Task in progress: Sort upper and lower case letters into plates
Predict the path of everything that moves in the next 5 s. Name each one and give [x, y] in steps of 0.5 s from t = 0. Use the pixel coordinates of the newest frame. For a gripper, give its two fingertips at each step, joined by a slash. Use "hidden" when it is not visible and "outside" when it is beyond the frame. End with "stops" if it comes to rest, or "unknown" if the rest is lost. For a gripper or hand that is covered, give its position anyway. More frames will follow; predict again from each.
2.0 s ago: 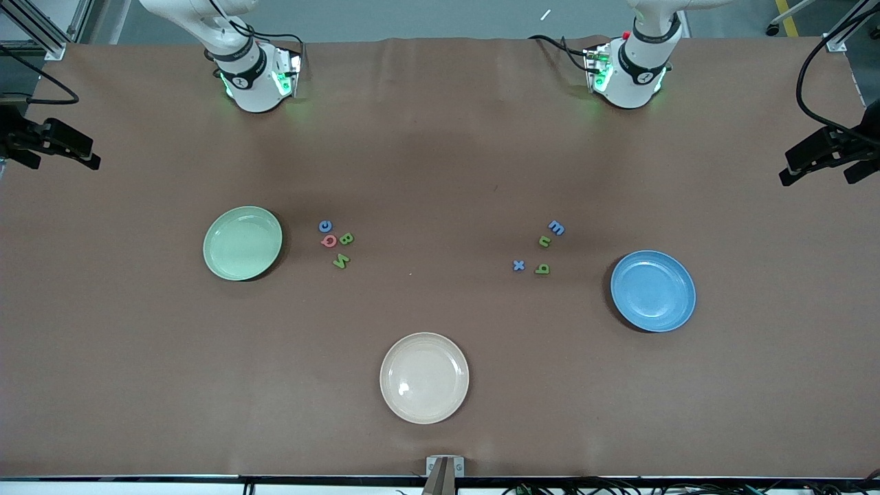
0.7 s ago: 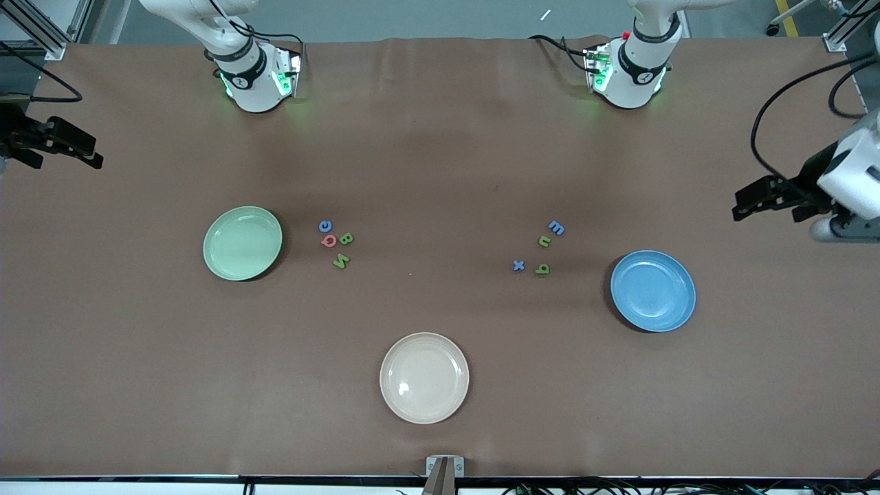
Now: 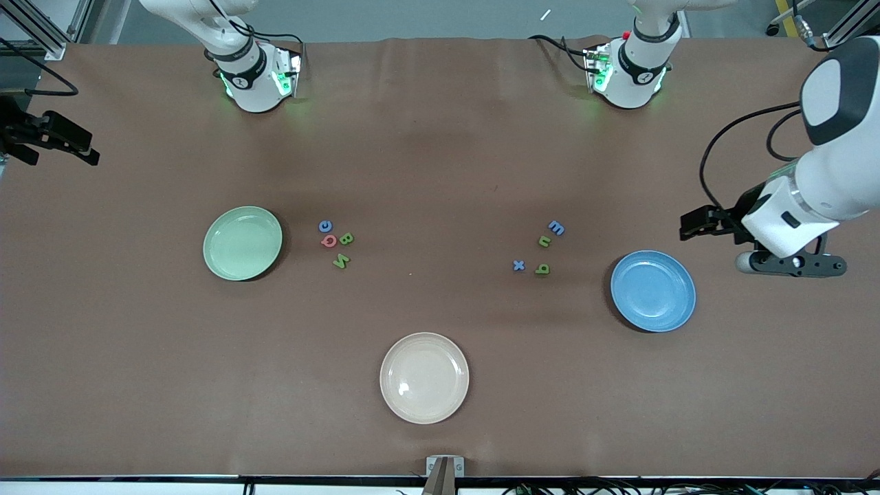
robot's left gripper: [682, 236]/[732, 239] [609, 226]/[654, 224] [558, 195]/[600, 199] [526, 188]/[561, 207] [549, 210]/[577, 234] [547, 214]/[572, 238] [546, 216]/[571, 239] [545, 217]/[569, 238] [545, 220]/[567, 238] [548, 224]/[564, 238] [549, 227]/[562, 237]
robot's right gripper: [39, 160]/[95, 160] [40, 160]/[96, 160] [43, 160]/[98, 160] [45, 161]/[100, 159] [49, 159]/[102, 157] [83, 212]/[129, 213] [155, 231]/[198, 240] [240, 236]/[275, 250] [300, 240]/[331, 256] [312, 249]/[339, 264] [328, 255]/[352, 267]

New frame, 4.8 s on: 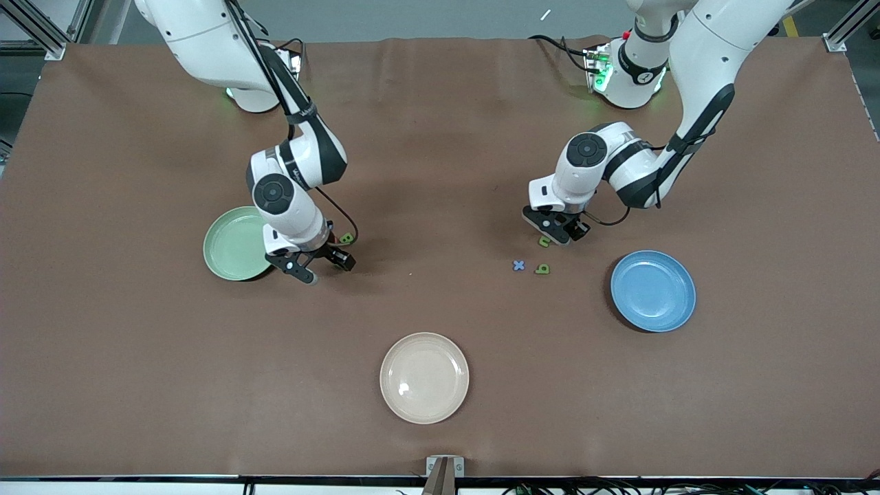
green letter N: hidden hidden [341, 261] [341, 261] hidden hidden hidden hidden hidden [250, 230] [250, 230]
robot's left gripper: [548, 226]/[564, 237] [550, 228]/[562, 236] [573, 239]/[585, 248] [625, 255]/[637, 266] [656, 262]/[667, 274] [662, 267]/[674, 279] [662, 269]/[674, 281] [654, 261]/[682, 288] [612, 257]/[644, 279] [543, 238]/[576, 257] [534, 231]/[565, 249]
robot's right gripper: [322, 253]/[347, 267] [333, 256]/[353, 266] [334, 257]/[353, 267] [338, 260]/[349, 265] [317, 256]/[328, 261] [245, 242]/[257, 244] [242, 229]/[254, 232] [237, 227]/[255, 231] [227, 236]/[260, 243] [286, 234]/[317, 248] [321, 228]/[343, 250]

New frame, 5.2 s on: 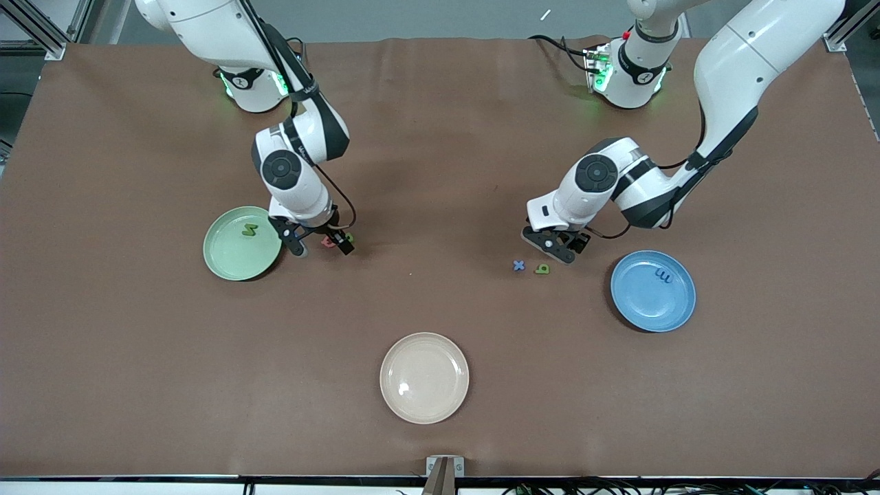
green letter B: [346, 238] hidden hidden hidden hidden hidden hidden [265, 238] [265, 238] hidden hidden
robot's left gripper: [536, 231]/[564, 248] [528, 230]/[554, 244] [533, 235]/[552, 246] [536, 239]/[547, 245] [537, 240]/[548, 246] [561, 255]/[571, 259] [608, 263]/[618, 269] [635, 268]/[644, 275] [643, 274]/[652, 282] [641, 274]/[649, 281] [634, 268]/[660, 290]
robot's right gripper: [329, 224]/[348, 248] [338, 226]/[354, 249] [346, 234]/[353, 245] [343, 234]/[348, 242] [275, 228]/[283, 234] [242, 227]/[250, 231] [250, 231]/[258, 235] [261, 235]/[271, 239] [242, 222]/[274, 234] [289, 230]/[322, 243] [313, 242]/[342, 255]

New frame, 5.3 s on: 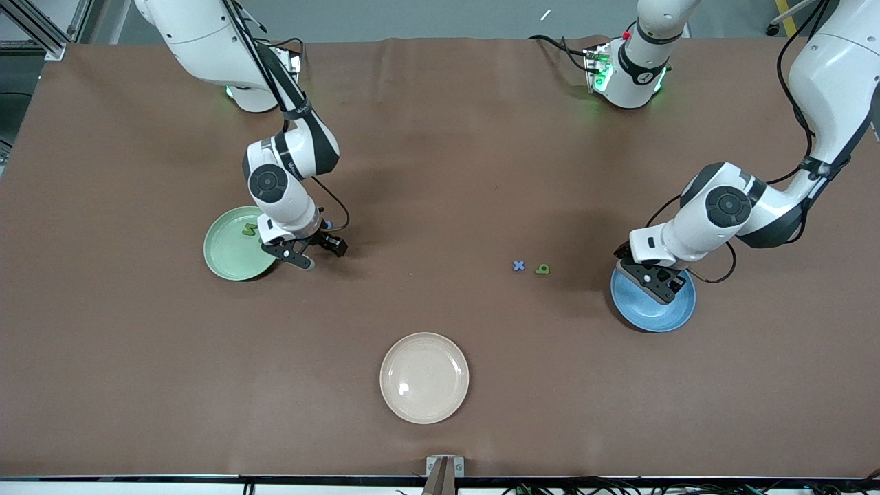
robot's left gripper: [620, 268]/[650, 292] [610, 278]/[644, 299] [616, 276]/[659, 282] [625, 276]/[665, 272] [610, 280]/[649, 268] [566, 280]/[589, 250] [547, 289]/[553, 254] [543, 290]/[545, 255] [545, 281]/[546, 254] [545, 282]/[546, 258] [540, 278]/[541, 261]
robot's right gripper: [314, 242]/[339, 253] [327, 242]/[339, 247] [325, 239]/[336, 244] [245, 237]/[258, 240] [202, 245]/[215, 246] [217, 246]/[229, 247] [208, 242]/[238, 244] [234, 231]/[267, 241] [296, 221]/[324, 237] [312, 226]/[336, 241] [312, 224]/[333, 236]

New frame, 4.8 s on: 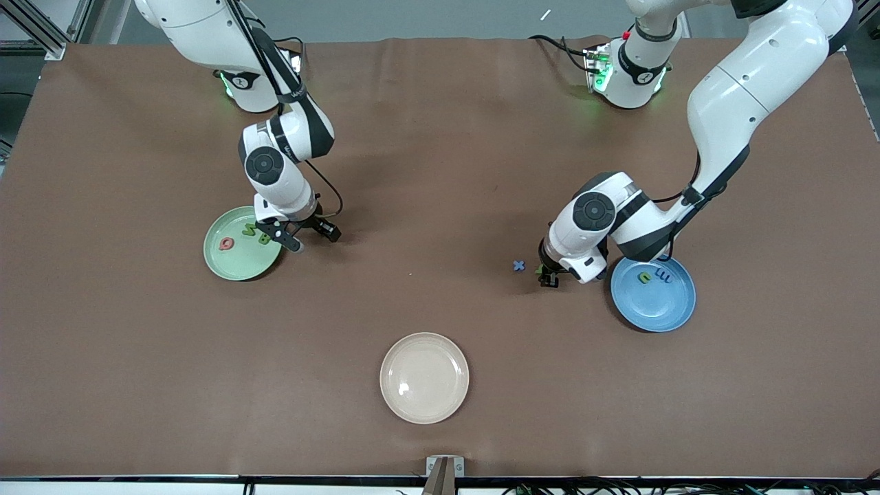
green letter p: [542, 269] hidden hidden hidden hidden hidden hidden hidden hidden [660, 304] [660, 304]
robot's left gripper: [542, 280]/[543, 259] [539, 277]/[540, 267] [544, 281]/[545, 272] [587, 275]/[593, 266] [651, 285]/[662, 282] [668, 295]/[679, 296] [655, 302]/[666, 303] [654, 304]/[670, 305] [625, 296]/[665, 299] [549, 269]/[587, 266] [513, 263]/[549, 259]
robot's right gripper: [311, 224]/[334, 238] [315, 224]/[333, 235] [322, 222]/[332, 229] [297, 227]/[308, 233] [239, 247]/[251, 250] [243, 250]/[255, 254] [235, 251]/[250, 255] [220, 250]/[253, 256] [154, 238]/[197, 239] [85, 234]/[132, 235] [68, 239]/[117, 240]

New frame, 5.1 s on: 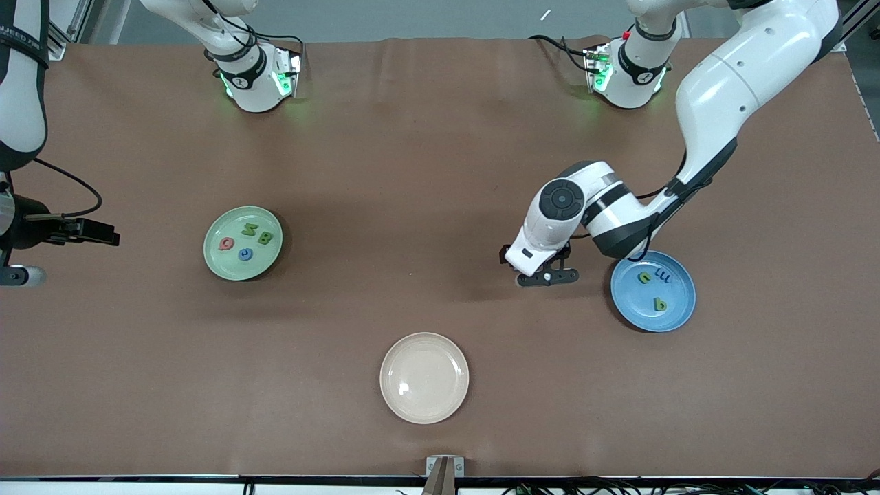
robot's left gripper: [512, 264]/[548, 260] [506, 267]/[537, 264] [510, 267]/[533, 264] [513, 266]/[527, 264] [518, 269]/[527, 267] [571, 278]/[582, 276] [633, 287]/[644, 286] [632, 305]/[643, 304] [634, 308]/[653, 307] [647, 309]/[685, 305] [652, 309]/[690, 305]
robot's right gripper: [66, 240]/[116, 240] [69, 233]/[119, 232] [63, 219]/[114, 218] [63, 185]/[113, 184] [59, 169]/[110, 167] [61, 176]/[113, 173] [41, 178]/[95, 176] [38, 183]/[93, 181] [47, 185]/[101, 183] stops

